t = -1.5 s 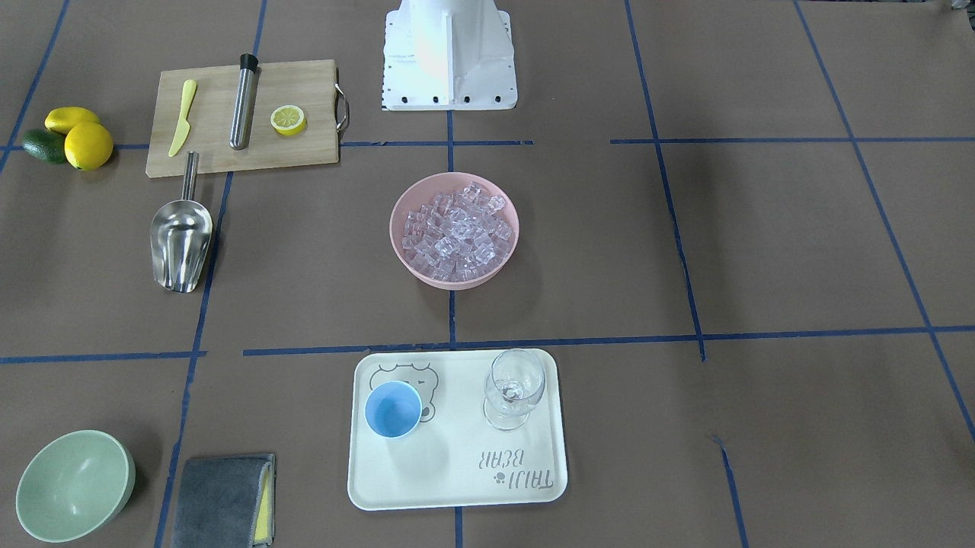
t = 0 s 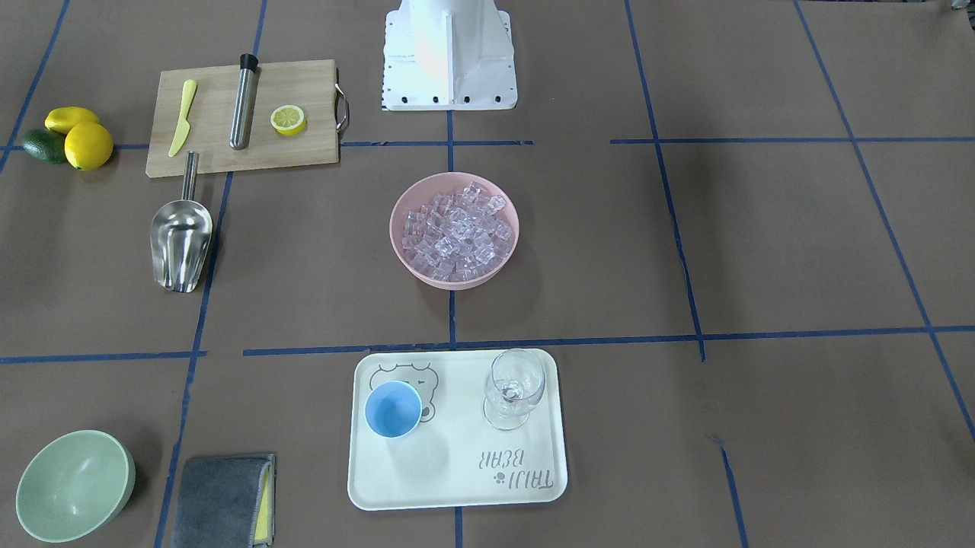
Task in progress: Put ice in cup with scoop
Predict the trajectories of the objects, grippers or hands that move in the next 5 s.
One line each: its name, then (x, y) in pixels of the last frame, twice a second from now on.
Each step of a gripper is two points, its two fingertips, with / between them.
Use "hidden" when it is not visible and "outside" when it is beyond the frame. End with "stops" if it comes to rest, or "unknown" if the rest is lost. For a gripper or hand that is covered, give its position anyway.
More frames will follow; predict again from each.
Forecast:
robot's left gripper: outside outside outside outside (908, 262)/(853, 220) (770, 258)/(739, 212) (662, 268)/(645, 222) (567, 259)/(561, 215) (525, 256)/(519, 213) (510, 252)/(504, 209) (510, 252)/(504, 209)
robot's right gripper: outside outside outside outside outside outside outside outside (25, 205)/outside (104, 191)/(41, 199) (176, 177)/(120, 179)

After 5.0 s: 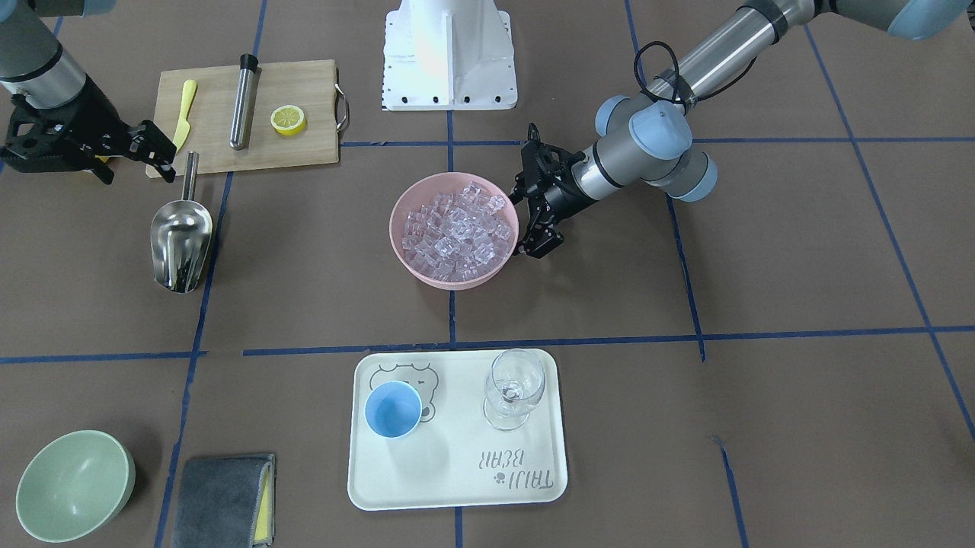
metal scoop: (181, 237) (181, 237) (181, 237) (181, 237) (181, 237) (181, 237) (185, 235) (202, 226) (220, 217) (244, 202) (272, 186)
robot's right gripper: (172, 178)/(115, 180) (204, 181)/(152, 181) (216, 188)/(169, 190) (216, 187)/(176, 189) (211, 180)/(174, 181) (209, 179)/(182, 180) (202, 180)/(190, 181) (204, 178)/(192, 179) (213, 167)/(201, 171) (207, 161)/(196, 167) (230, 141)/(220, 149)

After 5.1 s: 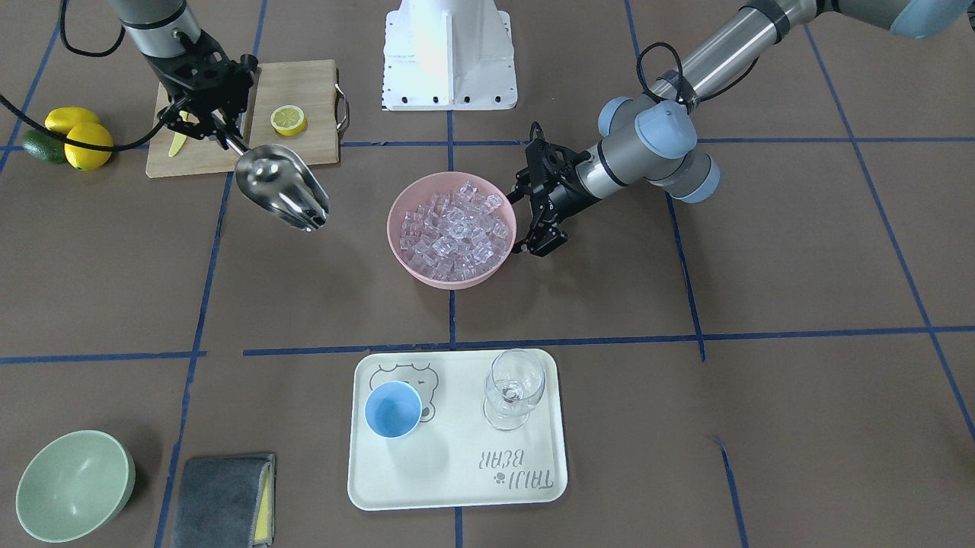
metal scoop: (277, 183) (318, 167) (358, 151) (387, 150) (406, 163) (407, 166) (406, 169) (411, 178) (423, 188) (435, 199) (440, 207)
robot's right gripper: (240, 137)/(230, 144) (291, 104)/(280, 111) (309, 85)/(299, 92) (336, 92)/(327, 100) (350, 105)/(341, 113) (361, 114)/(353, 122) (352, 106)/(344, 114) (360, 119)/(352, 128) (378, 141)/(371, 149) (390, 151)/(383, 160) (396, 168)/(389, 176)

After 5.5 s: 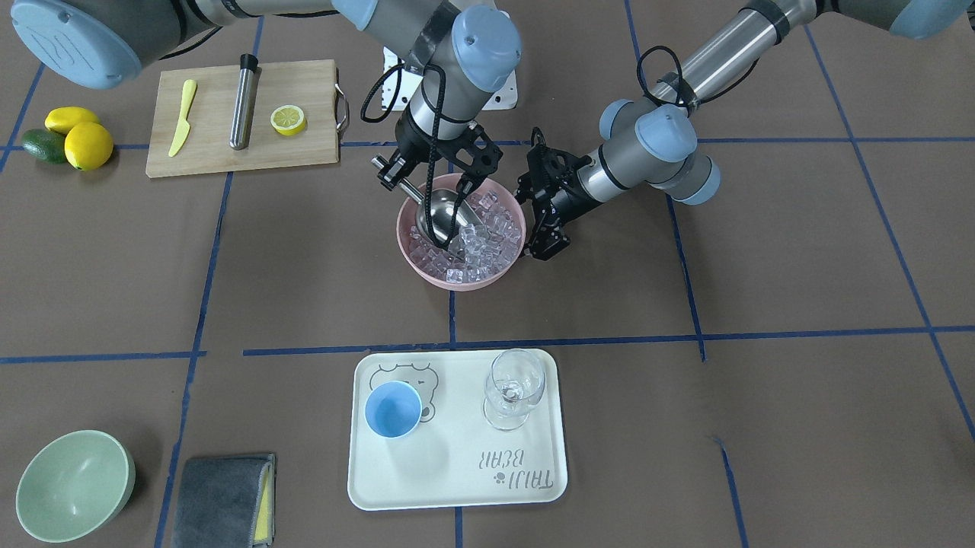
metal scoop: (442, 213) (436, 205) (436, 202) (436, 199) (408, 226) (379, 253) (350, 291) (331, 326) (325, 338) (325, 343) (328, 345)
clear ice cubes: (465, 237) (462, 235) (464, 232) (466, 230) (435, 259) (403, 289) (372, 329) (352, 363) (350, 372) (363, 384) (383, 397)
robot's right gripper: (395, 176)/(388, 185) (378, 163)/(371, 172) (377, 164)/(369, 172) (380, 161)/(371, 169) (384, 156)/(374, 163) (353, 185)/(341, 191) (316, 227)/(302, 232) (294, 258)/(280, 264) (280, 262)/(266, 269) (271, 269)/(257, 277) (270, 266)/(257, 276)

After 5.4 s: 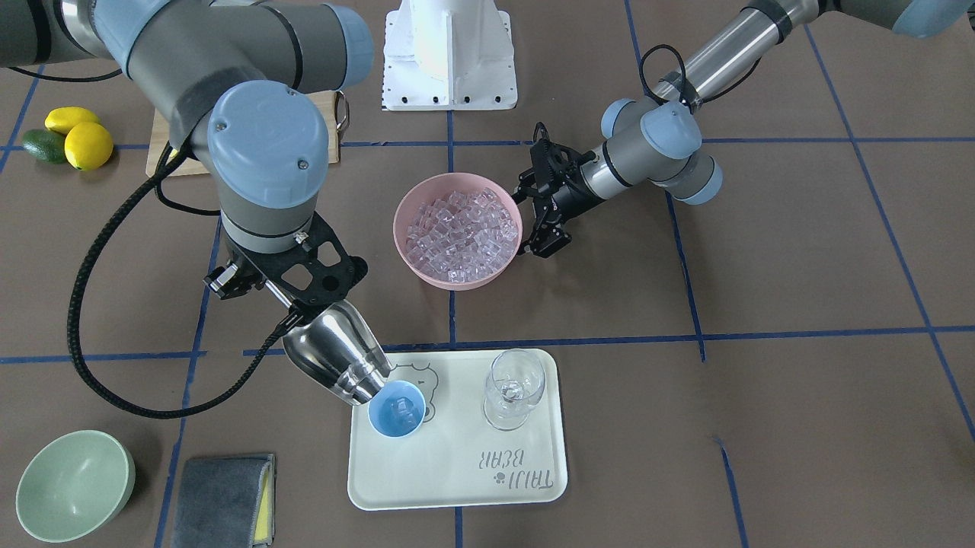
metal scoop: (331, 347) (332, 352) (333, 357) (323, 359) (294, 344) (243, 306) (192, 267) (163, 243) (168, 242) (172, 241) (176, 241)
robot's right gripper: (272, 271)/(259, 281) (267, 277)/(254, 288) (264, 279)/(251, 290) (267, 274)/(253, 285) (269, 248)/(251, 254) (230, 185)/(212, 186) (200, 160)/(185, 159) (186, 170)/(173, 169) (188, 170)/(176, 169) (196, 178)/(184, 178) (200, 180)/(189, 179)

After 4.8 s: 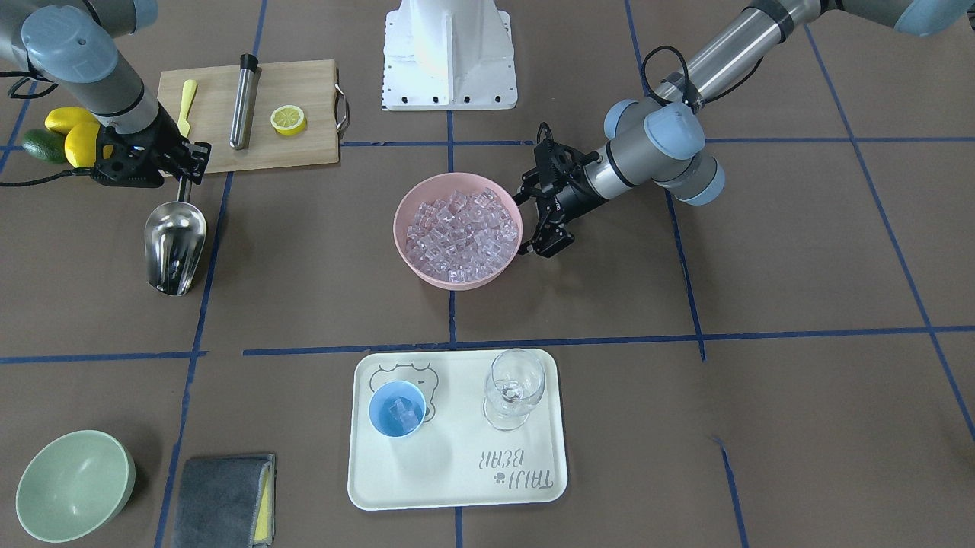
robot's left gripper: (517, 251)/(509, 208) (517, 251)/(509, 208) (520, 251)/(512, 208) (521, 252)/(513, 209) (543, 271)/(531, 226) (616, 305)/(593, 260) (743, 335)/(705, 289) (943, 335)/(881, 300) outside outside outside
robot's right gripper: (199, 179)/(187, 179) (202, 180)/(190, 179) (209, 182)/(180, 181) (219, 189)/(165, 188) (142, 207)/(79, 215) outside outside outside outside stops

